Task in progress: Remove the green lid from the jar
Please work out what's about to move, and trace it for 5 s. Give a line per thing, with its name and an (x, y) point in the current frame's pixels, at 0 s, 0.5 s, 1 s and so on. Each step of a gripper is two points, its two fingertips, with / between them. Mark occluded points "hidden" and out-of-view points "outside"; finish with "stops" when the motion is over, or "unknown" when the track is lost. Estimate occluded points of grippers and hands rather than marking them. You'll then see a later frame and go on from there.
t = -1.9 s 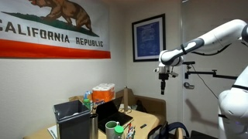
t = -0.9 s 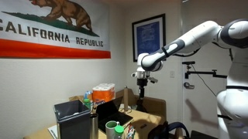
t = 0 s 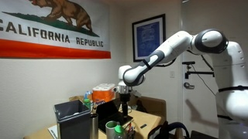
gripper: (124, 116)/(125, 121) (120, 122)/(121, 127) (120, 124)/(121, 131) (120, 127)/(121, 133) (119, 129)/(120, 134) (119, 128)/(120, 132) (118, 126)/(118, 130) (120, 130)/(122, 133) stops

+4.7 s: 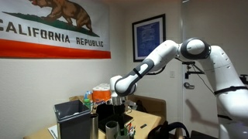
gripper: (121, 129)/(122, 135) (121, 126)/(122, 132) (124, 123)/(124, 130) (126, 124)/(126, 134) (128, 126)/(127, 136) (126, 125)/(126, 136) (126, 128)/outside (124, 127)/(124, 137) (124, 129)/(123, 137) (123, 128)/(122, 135) (122, 127)/(121, 134)

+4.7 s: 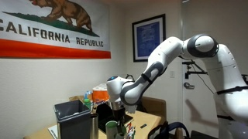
green lid: (121, 130) (121, 127) (121, 124) (123, 126) (127, 130) (129, 134) (129, 135) hidden hidden hidden hidden
gripper: (123, 128)/(122, 135) (122, 127)/(121, 134) (122, 121)/(121, 128) (127, 118)/(126, 124) (132, 123)/(130, 128) (131, 134)/outside (132, 135)/outside (130, 128)/(128, 135) (132, 112)/(130, 118) (132, 109)/(130, 115) (130, 111)/(129, 118)

